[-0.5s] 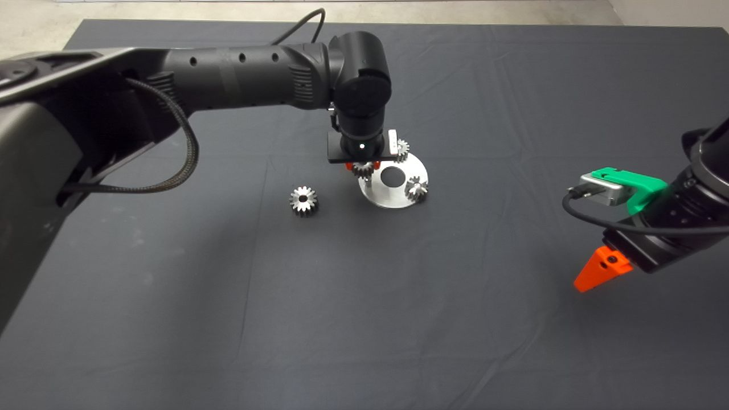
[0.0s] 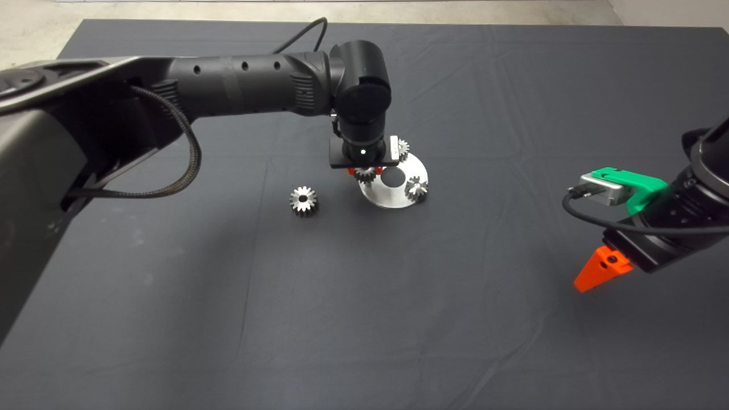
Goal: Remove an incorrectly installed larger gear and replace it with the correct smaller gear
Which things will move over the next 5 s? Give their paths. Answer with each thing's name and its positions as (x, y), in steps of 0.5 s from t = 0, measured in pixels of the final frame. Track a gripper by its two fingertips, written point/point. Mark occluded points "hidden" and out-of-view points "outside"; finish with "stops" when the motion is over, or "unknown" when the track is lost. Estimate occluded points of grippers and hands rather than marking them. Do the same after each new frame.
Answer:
left gripper: (354, 173)/(376, 172) (356, 173)/(377, 172) (357, 173)/(379, 172) (357, 175)/(379, 174) (357, 178)/(379, 177) (357, 181)/(379, 180) (356, 182)/(383, 181) (353, 194)/(392, 198) (341, 222)/(378, 230) (319, 260)/(342, 269) (298, 298)/(305, 308)
right gripper: (580, 292)/(574, 284) (580, 291)/(574, 283) (580, 291)/(574, 283) (580, 290)/(574, 282) (580, 290)/(575, 282) (581, 289)/(575, 281) (581, 289)/(575, 281) (581, 289)/(575, 281) (584, 297)/(578, 289) (589, 313)/(584, 304) (595, 328)/(589, 319)

